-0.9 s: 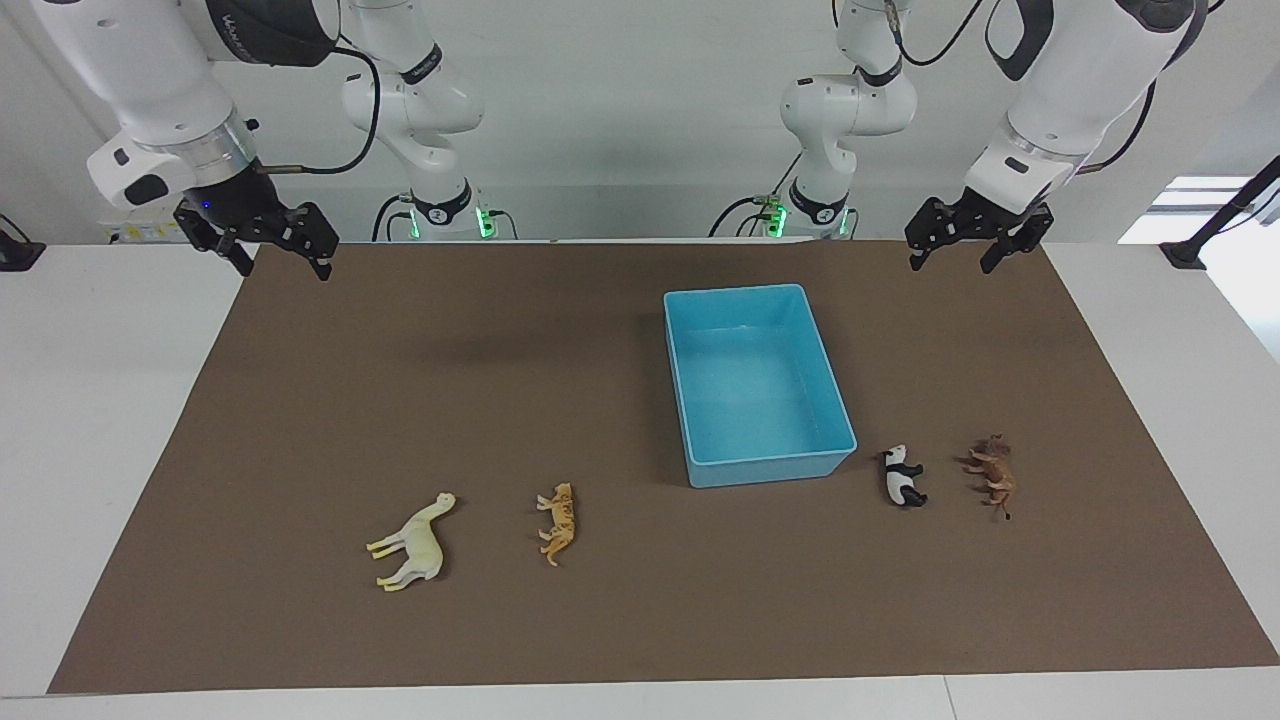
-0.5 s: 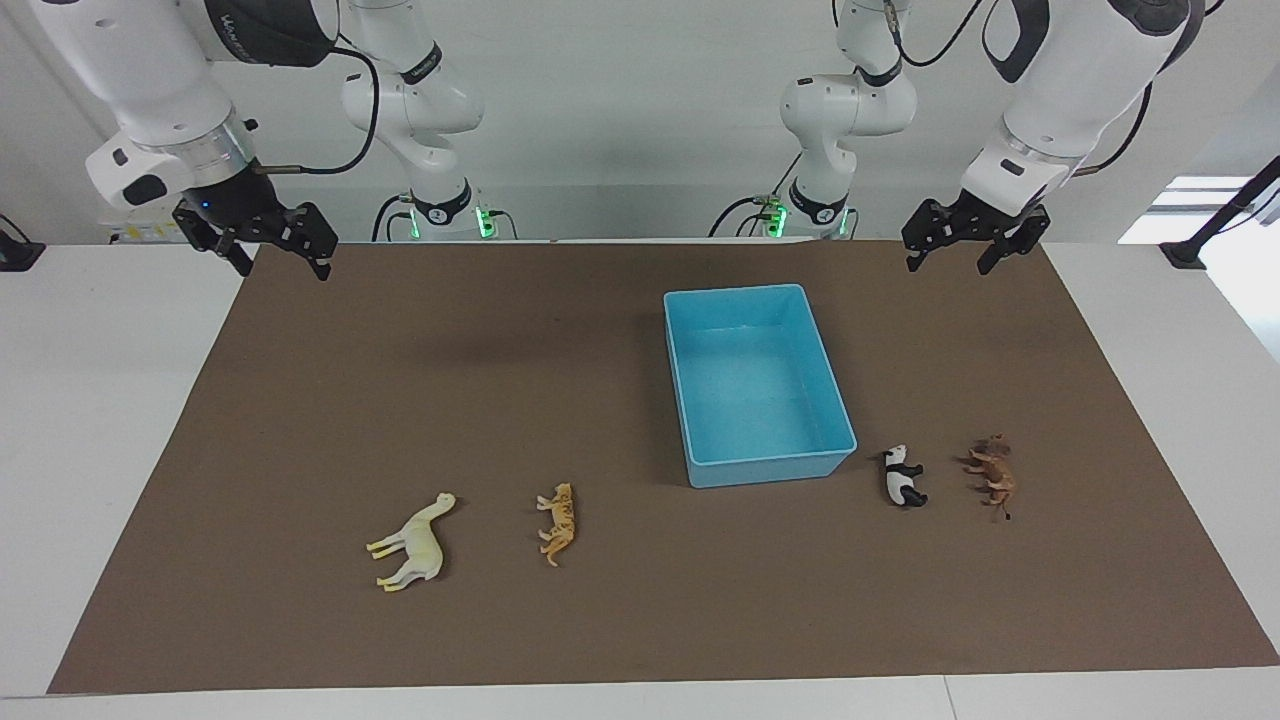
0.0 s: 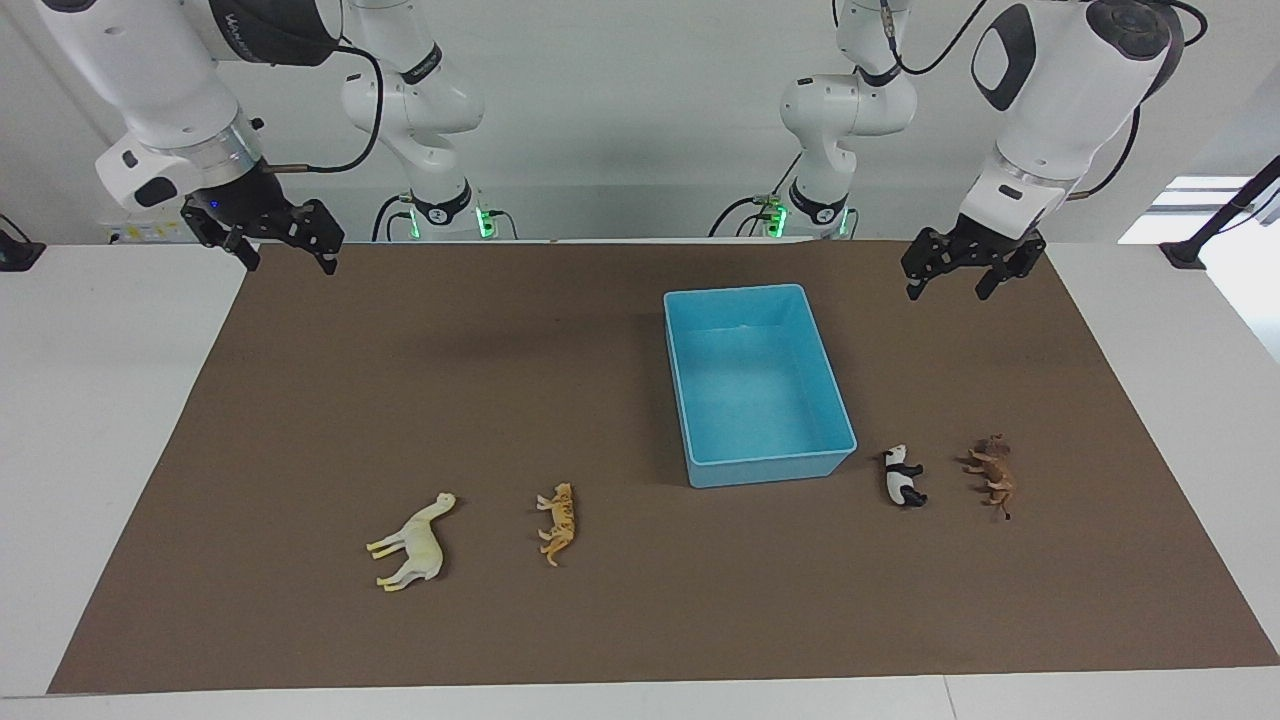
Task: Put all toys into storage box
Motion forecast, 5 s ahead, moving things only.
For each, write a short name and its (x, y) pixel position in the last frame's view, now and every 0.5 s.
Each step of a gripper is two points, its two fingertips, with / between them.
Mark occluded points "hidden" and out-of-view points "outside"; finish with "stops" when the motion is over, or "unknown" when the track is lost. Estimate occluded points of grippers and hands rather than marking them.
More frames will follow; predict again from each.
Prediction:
cream toy horse: (416, 544) (416, 544) (416, 544) (416, 544) (416, 544) (416, 544) (416, 544) (417, 544) (478, 502) (689, 383) (755, 368)
black and white toy panda: (902, 476) (902, 476) (902, 476) (902, 476) (912, 476) (954, 466) (811, 396) (719, 400) stops
robot's left gripper: (916, 292)/(980, 291) (920, 390)/(980, 385) (904, 474)/(960, 470) (893, 483)/(947, 479) (892, 482)/(934, 479) (933, 470)/(964, 467) (805, 402)/(837, 395) (804, 396)/(862, 382) (1029, 436)/(1093, 432) (1001, 492)/(1060, 489) (973, 490)/(1029, 487)
robot's right gripper: (257, 266)/(328, 270) (262, 299)/(333, 302) (295, 430)/(366, 415) (352, 500)/(417, 479) (381, 535)/(442, 506) (392, 544)/(451, 514) (389, 553)/(448, 524) (406, 555)/(434, 542) (451, 507)/(481, 497) (693, 374)/(720, 370) (730, 363)/(774, 358)

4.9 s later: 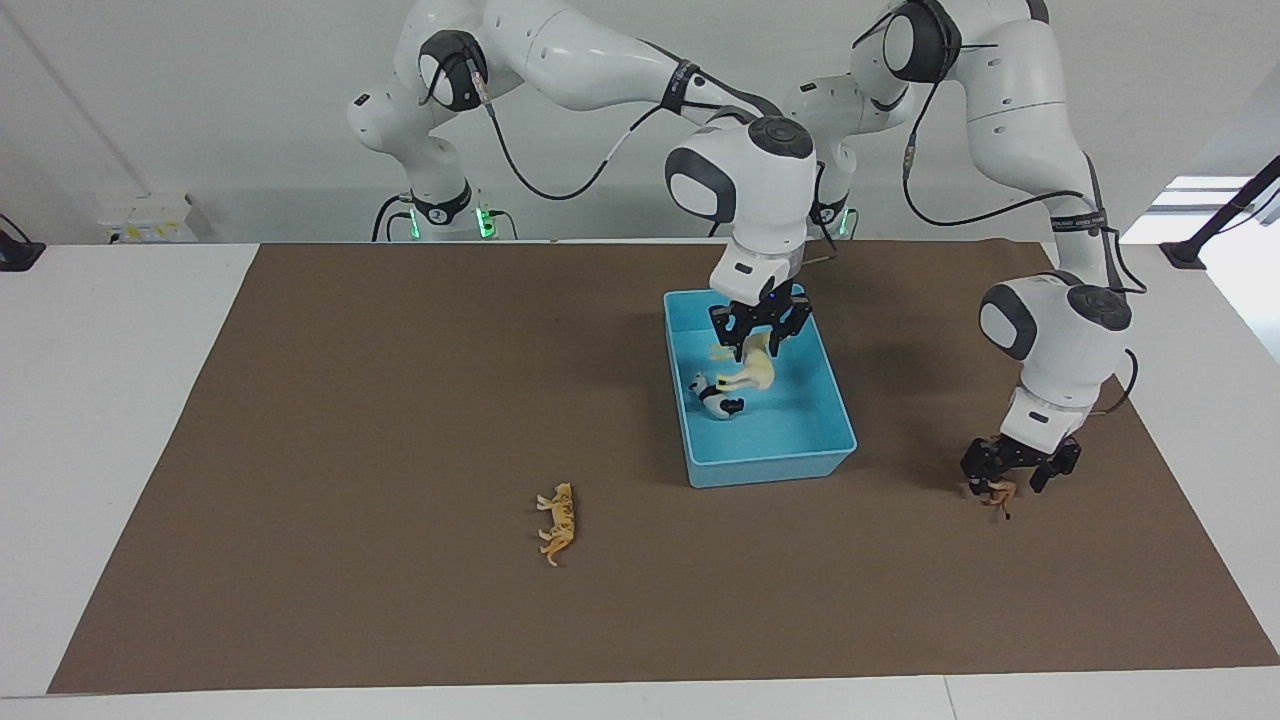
cream toy horse: (752, 362) (763, 386) stops
orange toy tiger: (558, 522) (558, 522) (558, 522) (558, 522) (559, 523) (562, 516) (681, 422) (743, 370) (732, 376) stops
brown toy lion: (994, 474) (997, 471) (978, 427) (866, 382) (762, 405) (748, 438) stops
robot's left gripper: (980, 491)/(1036, 488) (982, 492)/(1018, 489) (1010, 471)/(1030, 469) (829, 398)/(849, 392) (803, 374)/(853, 354) (908, 281)/(970, 271) (958, 263)/(1021, 258) stops
robot's right gripper: (739, 361)/(772, 357) (660, 384)/(724, 382) (500, 483)/(567, 484) (512, 523)/(573, 520) (528, 534)/(585, 531) (556, 517)/(577, 516) (654, 440)/(676, 440) (748, 362)/(780, 362) (639, 373)/(710, 376) (323, 417)/(406, 417) (280, 306)/(356, 310)

